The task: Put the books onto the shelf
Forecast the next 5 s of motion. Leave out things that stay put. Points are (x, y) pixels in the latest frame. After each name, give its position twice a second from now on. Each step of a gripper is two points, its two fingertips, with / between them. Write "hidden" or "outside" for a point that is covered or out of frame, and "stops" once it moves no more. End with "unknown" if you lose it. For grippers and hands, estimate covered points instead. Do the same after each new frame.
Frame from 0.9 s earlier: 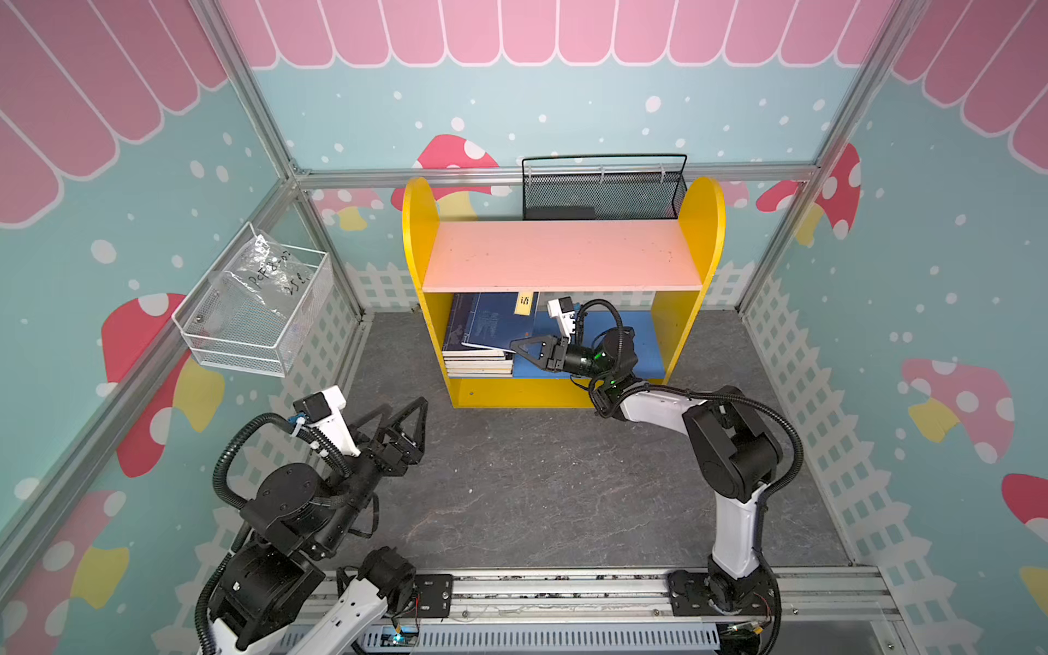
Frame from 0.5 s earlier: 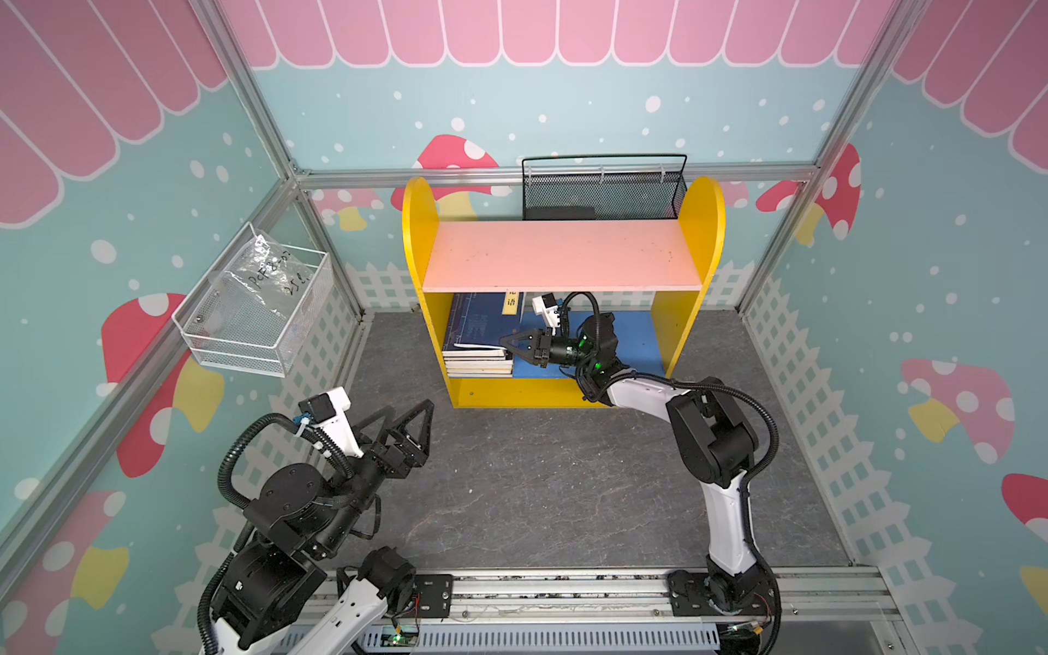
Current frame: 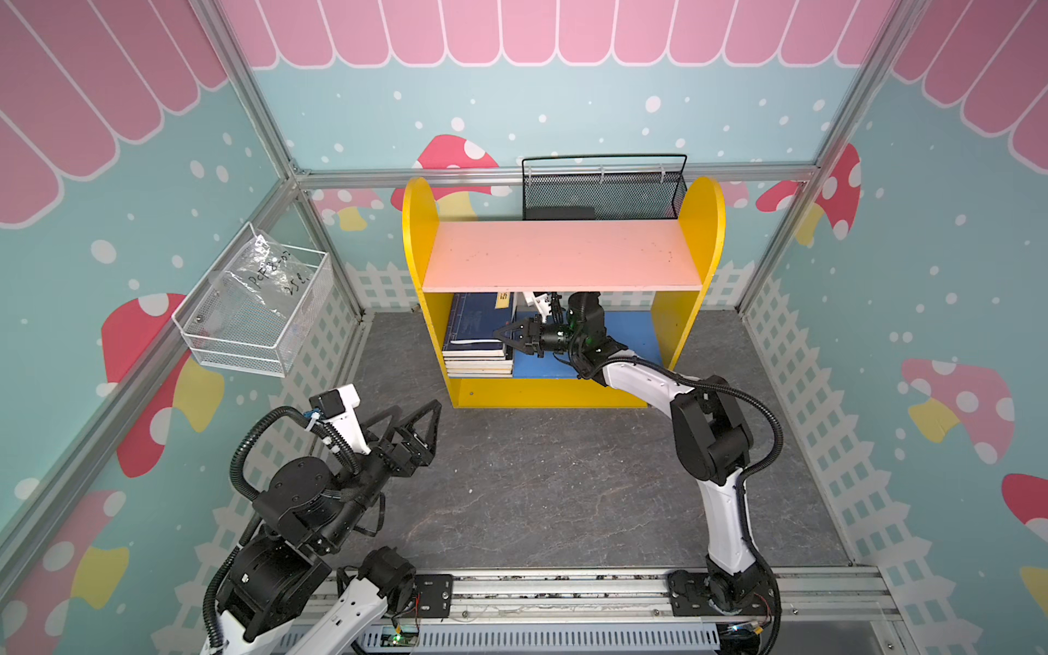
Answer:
left gripper: (398, 408)/(437, 401) (396, 409)/(436, 402) (397, 410)/(437, 404) (398, 411)/(437, 404) (398, 411)/(439, 404) (400, 411)/(441, 404) (401, 410)/(442, 402) (403, 408)/(444, 400) (406, 407)/(447, 398) (409, 409)/(450, 404) (411, 416)/(452, 419)
right gripper: (495, 334)/(498, 341) (490, 339)/(493, 345) (489, 339)/(492, 345) (490, 337)/(493, 344) (490, 337)/(493, 344) (486, 338)/(491, 346) (482, 339)/(489, 347) (485, 340)/(489, 348) (498, 346)/(499, 353) (538, 359)/(538, 369) (602, 376)/(600, 392)

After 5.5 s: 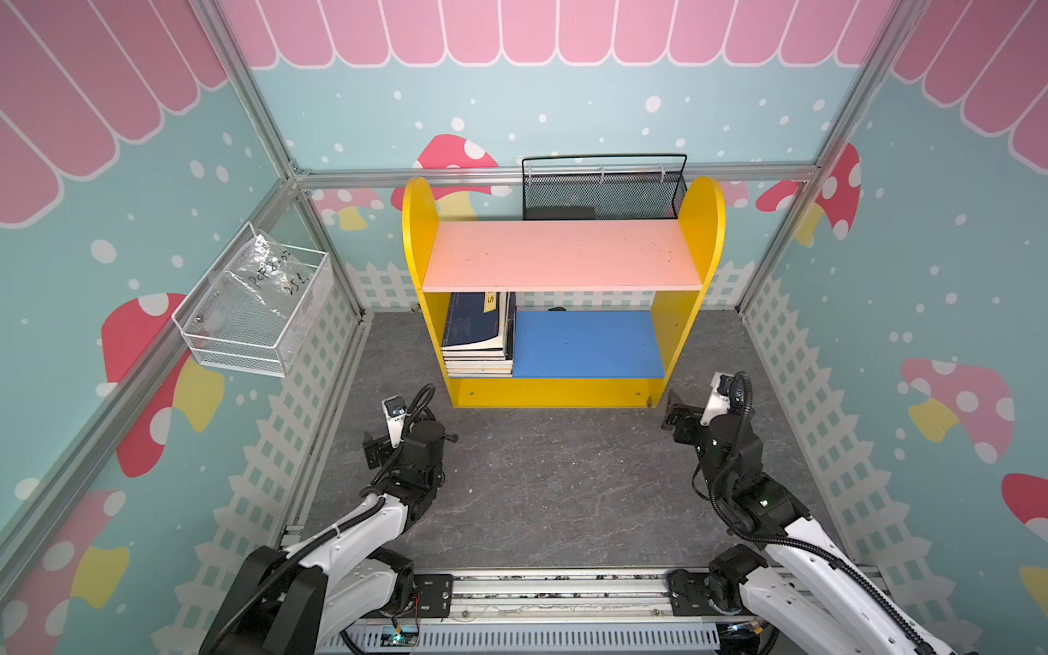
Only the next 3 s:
left gripper: (413, 422)/(454, 436) (408, 410)/(448, 418) (398, 394)/(438, 396) (391, 382)/(429, 379) stops
right gripper: (670, 393)/(665, 416) (680, 395)/(691, 413) (682, 395)/(714, 404) (684, 394)/(734, 397) stops

